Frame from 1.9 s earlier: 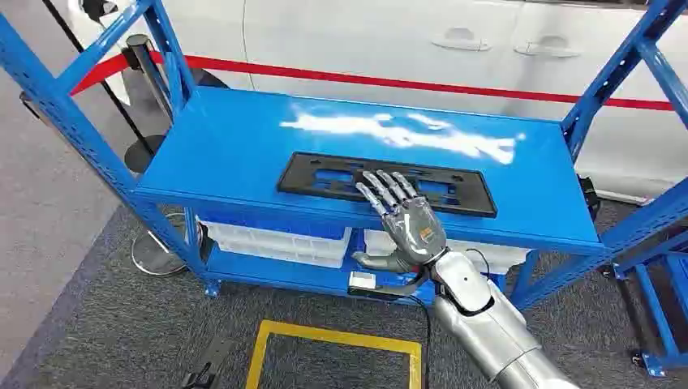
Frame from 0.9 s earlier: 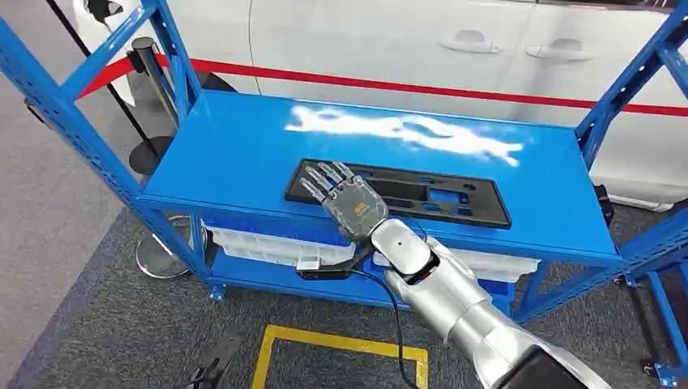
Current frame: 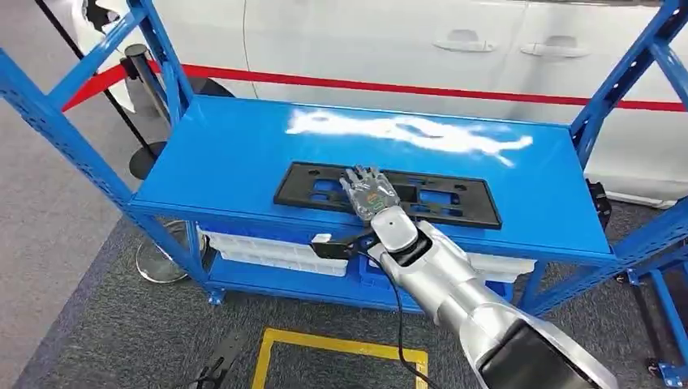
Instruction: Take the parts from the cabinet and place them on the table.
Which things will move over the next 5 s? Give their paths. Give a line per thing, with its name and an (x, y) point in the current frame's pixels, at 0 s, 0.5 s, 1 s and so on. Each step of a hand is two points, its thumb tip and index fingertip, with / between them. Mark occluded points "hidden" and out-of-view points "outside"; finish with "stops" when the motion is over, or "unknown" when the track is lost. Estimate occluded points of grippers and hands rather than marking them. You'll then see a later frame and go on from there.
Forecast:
black plastic license plate holder: (388, 196) (404, 197) (394, 181) (369, 164) (382, 181) (395, 198) (404, 203) (406, 188) (403, 178) (401, 176) (399, 173)
right robot hand: (348, 221)/(342, 181) (363, 218)/(358, 188) (362, 201)/(355, 175) (354, 187)/(344, 159) (370, 211)/(363, 183) (385, 235)/(382, 208) (394, 244)/(393, 218) (394, 230)/(393, 206) (391, 224)/(389, 201) stops

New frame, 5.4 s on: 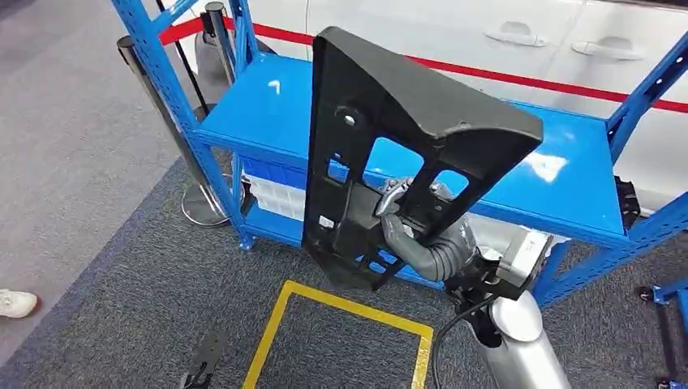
black plastic license plate holder: (397, 170) (394, 169) (394, 171) (398, 174) (401, 178) (406, 178) (405, 181) (409, 182) (410, 183) (413, 185) (418, 186)
right robot hand: (386, 217)/(384, 194) (385, 216)/(382, 193) (385, 219)/(381, 197) (388, 222)/(384, 200) (391, 225)/(387, 203) (394, 227)/(391, 204) (395, 230)/(391, 210) (398, 232)/(394, 211) (397, 235)/(393, 214) (400, 237)/(396, 216) (404, 240)/(400, 218)

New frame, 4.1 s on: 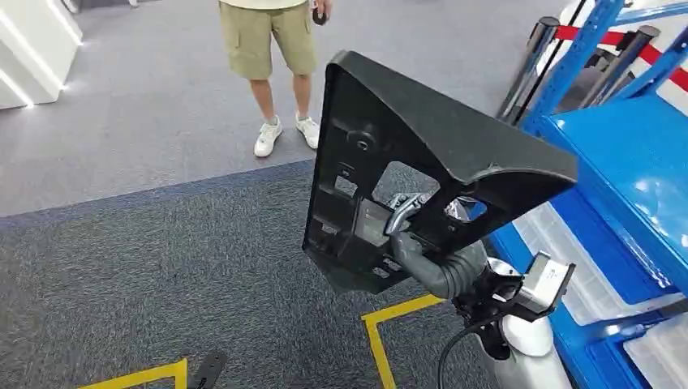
black plastic license plate holder: (410, 184) (414, 185) (419, 187) (424, 188) (425, 190) (428, 192) (432, 199) (440, 204) (446, 205) (453, 210) (467, 214)
right robot hand: (397, 235)/(392, 215) (401, 238)/(397, 217) (405, 240)/(401, 219) (410, 243)/(405, 220) (411, 241)/(407, 220) (416, 238)/(412, 218) (423, 238)/(421, 219) (434, 237)/(431, 219) (440, 235)/(437, 218) (444, 244)/(441, 226) (454, 258)/(451, 240)

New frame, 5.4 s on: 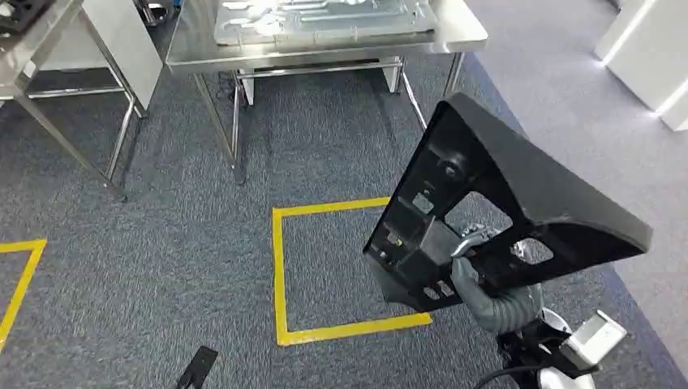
black plastic license plate holder: (477, 213) (480, 202) (478, 200) (478, 203) (486, 206) (495, 208) (491, 210) (489, 210) (491, 205) stops

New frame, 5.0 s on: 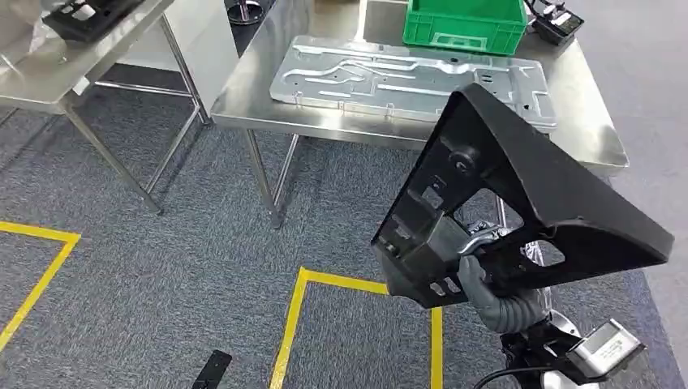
black plastic license plate holder: (493, 204) (495, 206) (496, 206) (497, 207) (497, 208) (498, 208) (495, 200) (496, 179) (499, 151) (509, 133) (520, 119)
right robot hand: (468, 259)/(467, 240) (469, 260)/(468, 241) (470, 261)/(469, 242) (471, 262)/(470, 244) (471, 263)/(470, 245) (471, 264)/(470, 246) (468, 257)/(467, 238) (463, 239)/(469, 216) (458, 213)/(476, 184) (466, 179)/(476, 148) (477, 143)/(474, 111)

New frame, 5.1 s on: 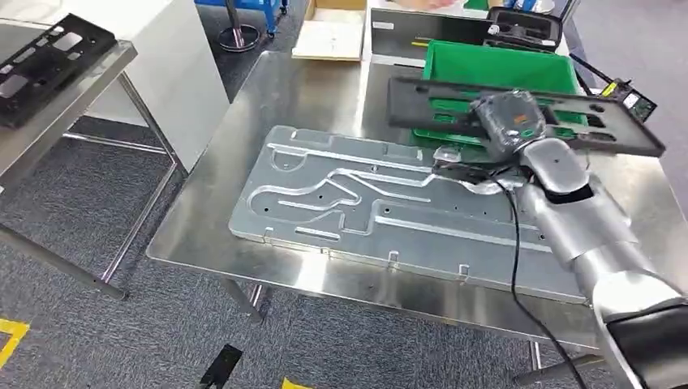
black plastic license plate holder: (522, 116) (505, 154) (495, 149) (485, 144) (478, 126) (477, 104) (478, 83) (469, 59) (465, 41) (442, 26) (433, 23)
right robot hand: (479, 135)/(474, 103) (457, 158)/(451, 118) (454, 140)/(468, 86) (451, 121)/(484, 53) (473, 106)/(521, 29) (537, 109)/(601, 34) (581, 181)/(649, 123) (599, 296)/(657, 254) outside outside outside

